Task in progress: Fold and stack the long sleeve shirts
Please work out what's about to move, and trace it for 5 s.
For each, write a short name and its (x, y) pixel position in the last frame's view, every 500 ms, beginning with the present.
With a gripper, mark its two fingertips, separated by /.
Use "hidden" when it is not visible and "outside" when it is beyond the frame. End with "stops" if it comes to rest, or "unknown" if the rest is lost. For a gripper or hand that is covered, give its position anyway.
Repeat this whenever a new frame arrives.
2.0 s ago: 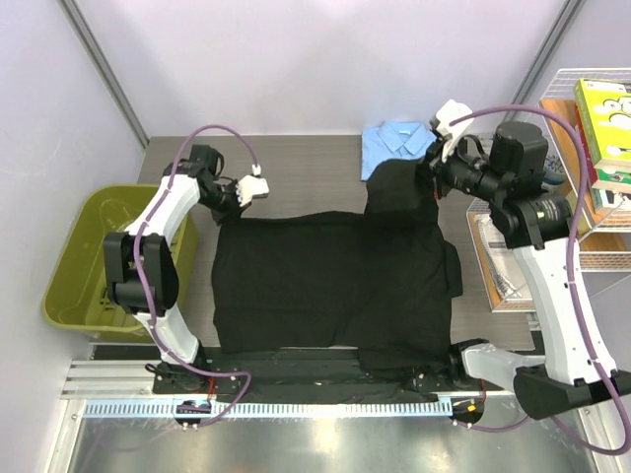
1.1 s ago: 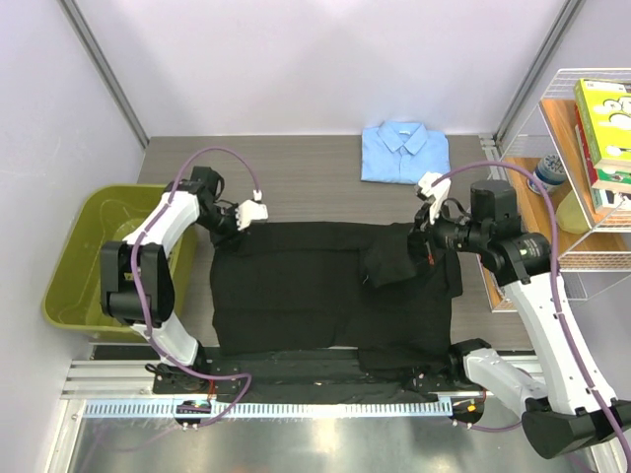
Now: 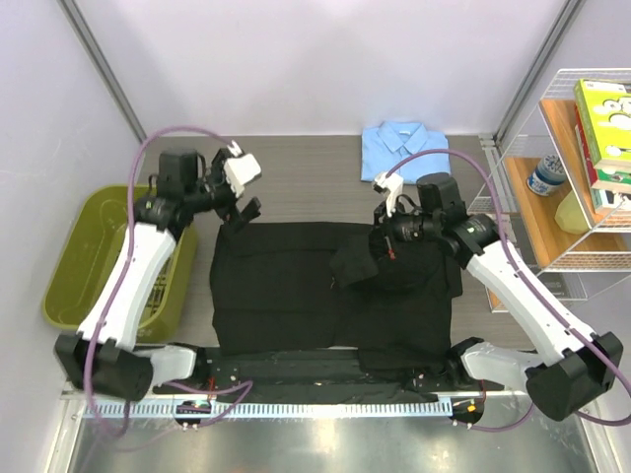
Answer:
robot's left gripper: (243, 181)/(262, 212) (305, 213)/(323, 249) (330, 220)/(347, 256) (333, 221)/(341, 235) (326, 227)/(331, 237) (323, 218)/(336, 237) (332, 242)/(332, 242) (333, 259)/(333, 259) (305, 235)/(305, 235) (278, 232)/(278, 232) (258, 229)/(259, 229)
robot's right gripper: (361, 246)/(361, 246) (348, 234)/(348, 234) (344, 227)/(344, 227) (346, 228)/(346, 228) (350, 234)/(350, 234) (355, 244)/(355, 244) (357, 254)/(361, 247) (395, 245)/(408, 226) (396, 252)/(407, 241) (403, 250)/(414, 239) (404, 245)/(414, 236)

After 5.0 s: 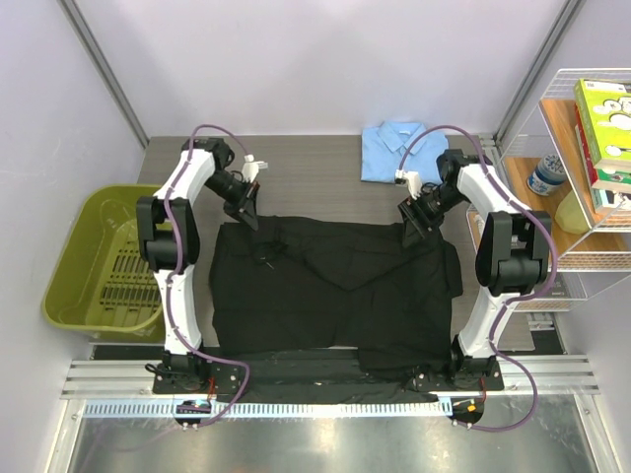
robot's left gripper: (258, 229)/(259, 229) (245, 245)/(257, 244) (244, 244)/(258, 243) (254, 244)/(265, 242) (256, 243)/(260, 242) (249, 237)/(262, 239) (257, 237)/(264, 240) (262, 238)/(262, 238) (256, 249)/(256, 249) (242, 236)/(253, 239) (238, 229)/(248, 232)
robot's right gripper: (404, 245)/(414, 236) (406, 244)/(415, 236) (414, 242)/(424, 234) (414, 252)/(425, 243) (418, 252)/(422, 249) (415, 242)/(422, 236) (400, 246)/(408, 239) (403, 247)/(405, 245) (407, 251)/(409, 249) (410, 229)/(414, 225) (423, 232)/(430, 227)

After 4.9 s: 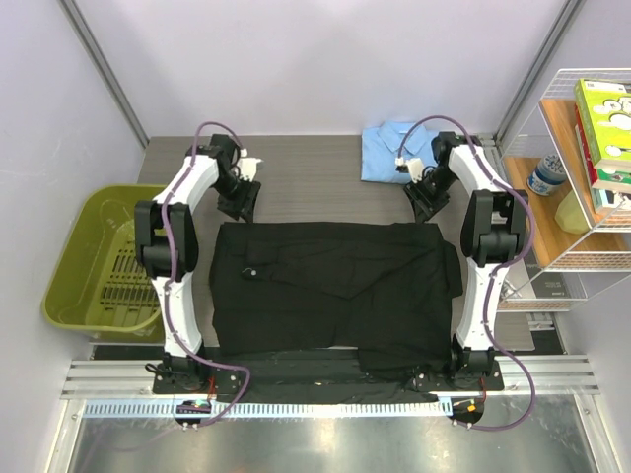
black long sleeve shirt: (338, 291) (340, 286) (341, 262) (341, 253) (341, 253) (341, 253) (341, 253) (342, 253) (343, 252) (341, 248) (340, 244)
robot's left gripper: (240, 219)/(252, 222) (231, 238)/(238, 240) (236, 207)/(247, 210) (263, 239)/(274, 248) (244, 293)/(251, 308) (236, 300)/(241, 315) (241, 307)/(243, 320) (239, 316)/(239, 316) (236, 284)/(236, 284) (237, 256)/(237, 256) (227, 245)/(237, 255)
robot's right gripper: (418, 225)/(425, 220) (433, 244)/(439, 240) (421, 199)/(433, 192) (424, 235)/(436, 222) (440, 313)/(443, 294) (439, 328)/(441, 314) (438, 305)/(438, 305) (441, 307)/(441, 307) (437, 268)/(437, 268) (415, 219)/(416, 217) (434, 220)/(441, 211)

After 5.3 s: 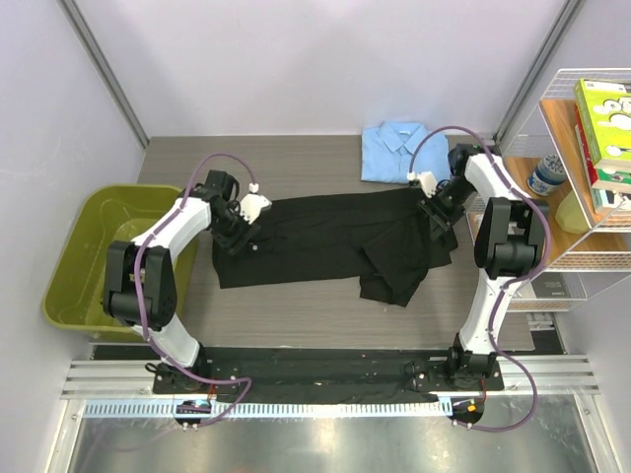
robot's left gripper: (233, 245)/(243, 255) (231, 262)/(237, 269) (250, 231)/(261, 245) (246, 233)/(261, 248) (243, 235)/(257, 251) (276, 247)/(287, 273) (366, 298)/(362, 323) (375, 303)/(373, 315) (380, 212)/(380, 212) (310, 123)/(310, 123) (339, 118)/(339, 118)
robot's right gripper: (432, 241)/(439, 235) (428, 261)/(434, 256) (434, 253)/(445, 234) (403, 313)/(401, 290) (372, 232)/(372, 223) (405, 233)/(413, 214) (408, 226)/(424, 219) (408, 213)/(425, 208) (410, 185)/(429, 179) (408, 188)/(426, 185) (394, 245)/(401, 245)

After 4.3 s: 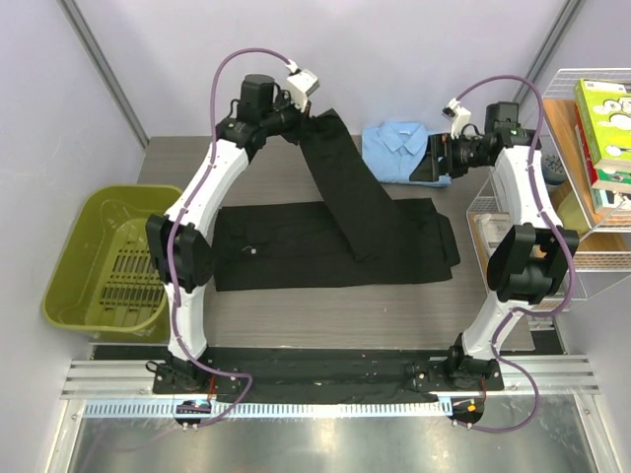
black long sleeve shirt: (336, 231) (337, 232) (337, 235) (334, 244) stops
robot's left gripper: (316, 127)/(316, 127) (325, 118)/(325, 118) (352, 153)/(352, 153) (284, 235)/(284, 235) (245, 221)/(243, 231) (251, 226)/(260, 230) (252, 231)/(262, 233) (255, 235)/(261, 237) (255, 237)/(261, 239) (255, 237)/(255, 237) (237, 235)/(237, 235)
robot's right gripper: (410, 178)/(430, 173) (397, 231)/(407, 231) (401, 255)/(406, 255) (405, 256)/(411, 256) (408, 248)/(414, 247) (403, 215)/(414, 212) (396, 216)/(409, 212) (399, 219)/(414, 213) (403, 224)/(418, 218) (404, 227)/(419, 221) (411, 233)/(425, 227)

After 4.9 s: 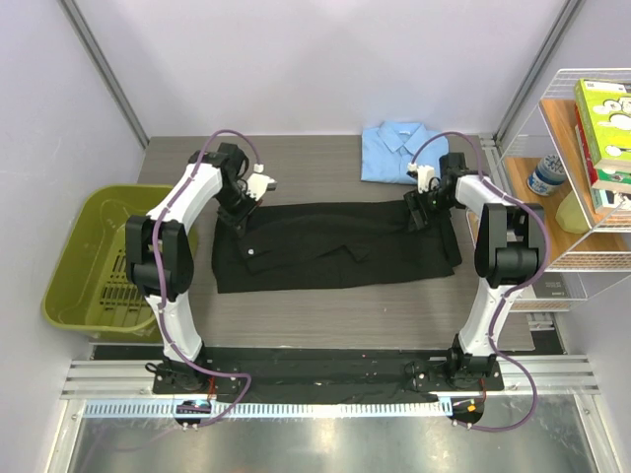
black long sleeve shirt: (335, 245) (335, 245) (335, 245) (335, 245) (335, 245) (335, 245) (335, 245) (331, 255) (320, 267) (314, 271) (295, 271)
robot's left gripper: (242, 237)/(242, 237) (239, 218)/(241, 220) (255, 241)/(262, 250) (255, 244)/(259, 252) (254, 248)/(256, 255) (251, 249)/(251, 249) (256, 241)/(260, 249) (249, 263)/(251, 272) (260, 285)/(260, 294) (248, 295)/(248, 302) (228, 299)/(231, 304)
robot's right gripper: (409, 230)/(425, 225) (413, 238)/(427, 231) (412, 240)/(425, 234) (414, 245)/(427, 240) (414, 247)/(427, 241) (415, 247)/(428, 242) (422, 256)/(431, 252) (425, 254)/(433, 250) (412, 246)/(419, 240) (411, 242)/(419, 236) (380, 235)/(386, 229)

